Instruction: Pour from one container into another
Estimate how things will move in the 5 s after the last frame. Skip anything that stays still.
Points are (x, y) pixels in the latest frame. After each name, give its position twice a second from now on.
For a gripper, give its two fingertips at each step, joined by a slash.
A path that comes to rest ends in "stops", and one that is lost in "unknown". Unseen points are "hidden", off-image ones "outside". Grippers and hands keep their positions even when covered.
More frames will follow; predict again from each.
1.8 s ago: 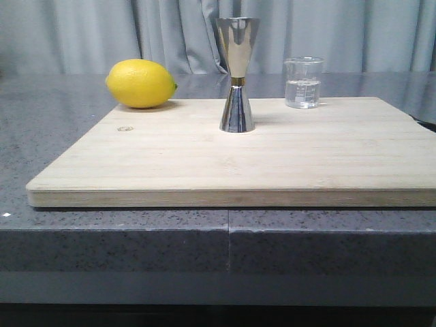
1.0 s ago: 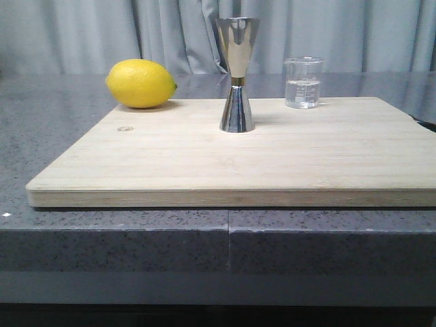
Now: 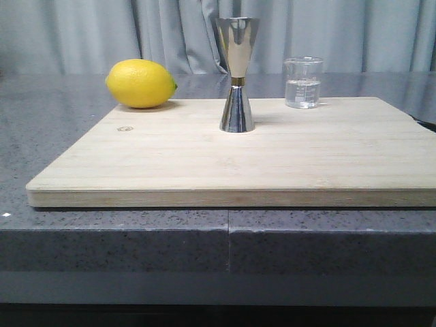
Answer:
robot's left gripper: outside outside outside outside outside (130, 35)/(136, 37) (157, 66)/(176, 71) (198, 82)/(213, 87) (237, 83)/(253, 88) (245, 87)/(260, 90) (249, 87)/(256, 89)

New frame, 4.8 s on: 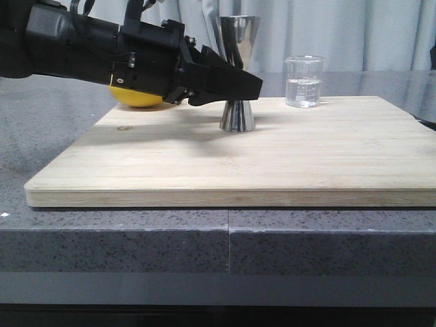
steel double-cone jigger: (238, 74) (242, 68) (246, 63) (250, 57) (253, 51) stops
robot's left gripper: (247, 87)/(258, 89) (250, 87)/(255, 88) (257, 80)/(262, 80) (264, 61)/(268, 61) (266, 57)/(270, 57) (266, 58)/(270, 58) stops
robot's right gripper: outside outside (392, 67)/(429, 62) (343, 73)/(375, 70) (316, 73)/(352, 69) (297, 82)/(330, 77) (289, 78)/(322, 74) (288, 90)/(319, 85) (290, 86)/(316, 83) (285, 87)/(309, 83) (286, 87)/(308, 83)

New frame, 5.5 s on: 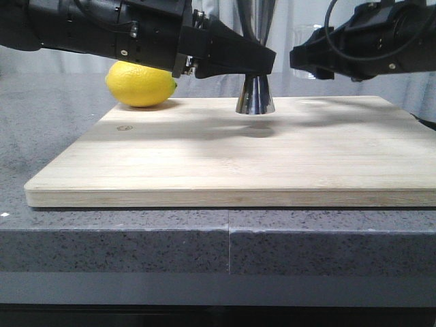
steel double-cone jigger: (256, 52) (256, 52) (258, 52) (259, 55) (258, 61) stops
robot's left gripper: (267, 62)/(271, 62) (267, 62)/(271, 62) (269, 61)/(272, 61) (269, 68)/(272, 68) (269, 71)/(272, 72) stops
robot's right gripper: (296, 58)/(320, 54) outside outside outside outside outside outside outside outside outside outside

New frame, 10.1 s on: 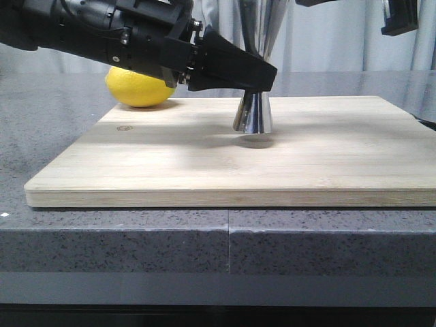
small glass beaker: hidden hidden hidden hidden hidden hidden hidden (360, 46) (361, 62) (360, 77) (356, 83)
robot's right gripper: outside outside outside outside outside outside (353, 27)/(378, 20) (338, 61)/(362, 56) (333, 83)/(355, 78) (345, 86)/(367, 81) (341, 92)/(362, 86)

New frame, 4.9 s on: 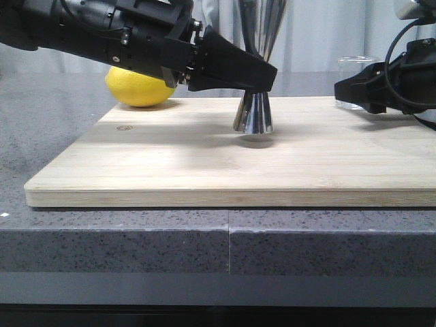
steel double-cone jigger: (258, 67) (258, 67) (258, 67) (258, 67) (258, 67) (258, 67) (258, 67) (258, 67) (248, 66) (232, 60) (220, 52)
robot's left gripper: (269, 77)/(271, 78) (269, 77)/(271, 78) (269, 77)/(271, 78) (269, 77)/(271, 78) (269, 77)/(271, 78) (269, 77)/(271, 78) (269, 77)/(271, 78) (269, 77)/(271, 78) (266, 76)/(268, 77) (238, 66)/(240, 67) (232, 60)/(234, 61)
robot's right gripper: (340, 92)/(362, 86) (342, 93)/(364, 87) (343, 94)/(365, 87) (341, 96)/(363, 90) (341, 96)/(363, 90) (337, 102)/(366, 94) (338, 91)/(370, 83) (344, 53)/(380, 46) outside outside outside

